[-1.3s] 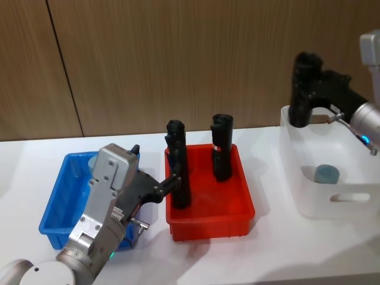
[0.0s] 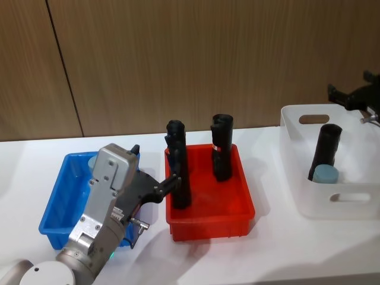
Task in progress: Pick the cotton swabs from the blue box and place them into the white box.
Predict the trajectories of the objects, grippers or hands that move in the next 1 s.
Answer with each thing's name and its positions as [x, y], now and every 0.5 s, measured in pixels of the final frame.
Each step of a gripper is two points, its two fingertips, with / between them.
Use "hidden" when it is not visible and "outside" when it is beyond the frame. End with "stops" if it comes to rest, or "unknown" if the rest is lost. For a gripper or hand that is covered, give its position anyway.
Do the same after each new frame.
robot's right gripper: [329, 85]/[364, 73] [330, 86]/[364, 73] [320, 101]/[354, 88]

